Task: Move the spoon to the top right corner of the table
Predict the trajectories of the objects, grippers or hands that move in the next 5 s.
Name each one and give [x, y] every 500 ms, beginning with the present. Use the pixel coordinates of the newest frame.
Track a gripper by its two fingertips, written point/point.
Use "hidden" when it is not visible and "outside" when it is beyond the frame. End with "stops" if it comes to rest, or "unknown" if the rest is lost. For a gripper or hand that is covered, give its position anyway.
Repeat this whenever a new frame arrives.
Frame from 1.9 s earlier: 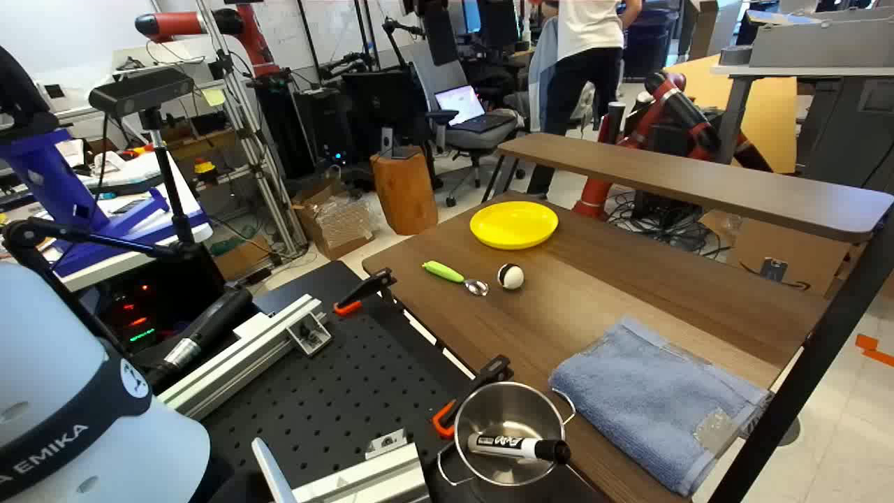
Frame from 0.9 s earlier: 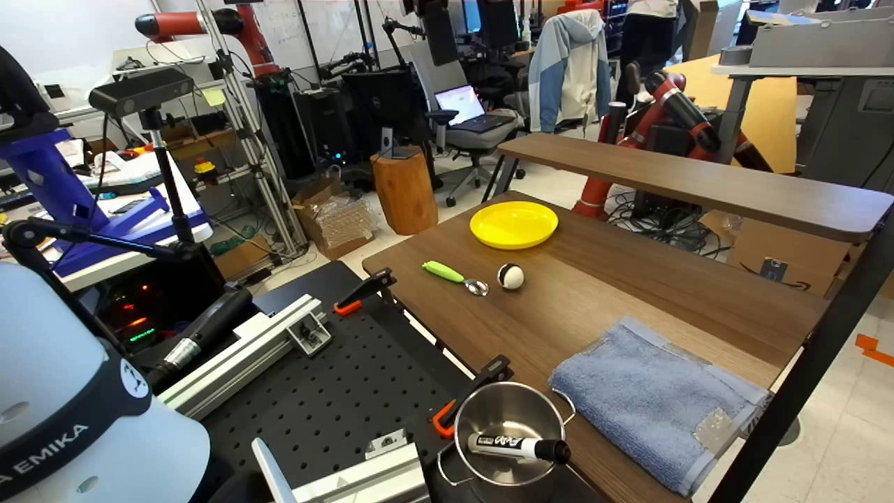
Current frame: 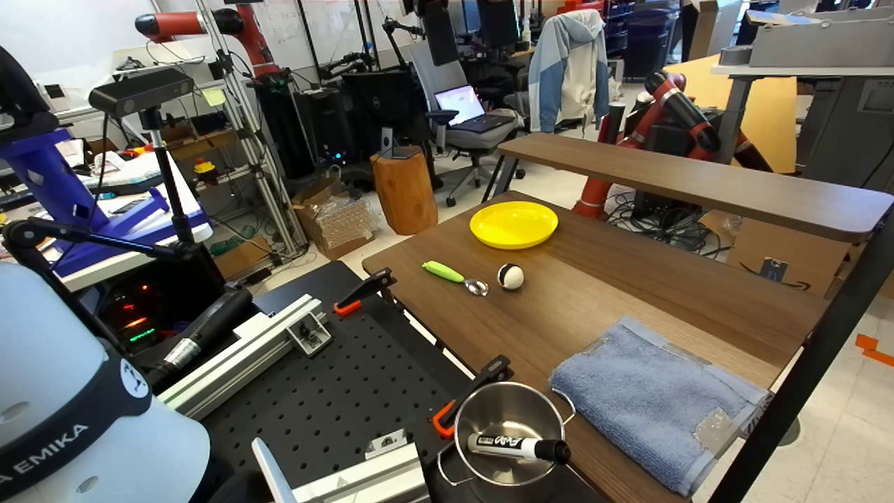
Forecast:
gripper: [508, 43]/[453, 61] [508, 43]/[453, 61] [489, 65]/[442, 74] [401, 160]/[389, 137] [416, 203]/[413, 174] [429, 246]/[429, 215] [426, 273]/[429, 240] [430, 271]/[435, 238] [439, 281]/[445, 248] [439, 280]/[442, 263] [440, 274]/[441, 265]

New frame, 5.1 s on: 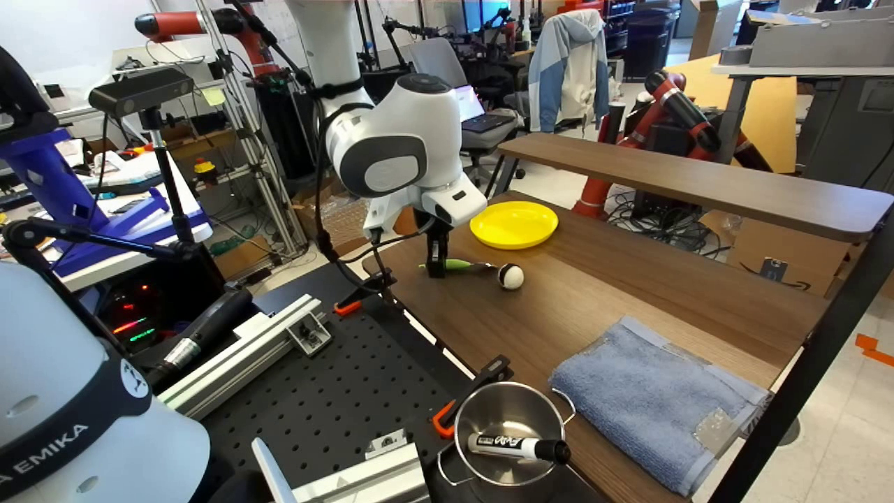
spoon with green handle: [458, 265] [488, 236] [517, 207] [580, 200] [622, 224] [657, 255] [691, 285] [712, 310] stops
gripper: [440, 273]/[441, 264] [444, 250]/[444, 240] [487, 219]/[487, 208] [556, 207]/[559, 194] [597, 242]/[602, 228] [630, 270]/[635, 256] [661, 288]/[667, 274] [680, 309]/[687, 297] [680, 309]/[698, 277] [687, 283]/[711, 237] [673, 253]/[698, 205]

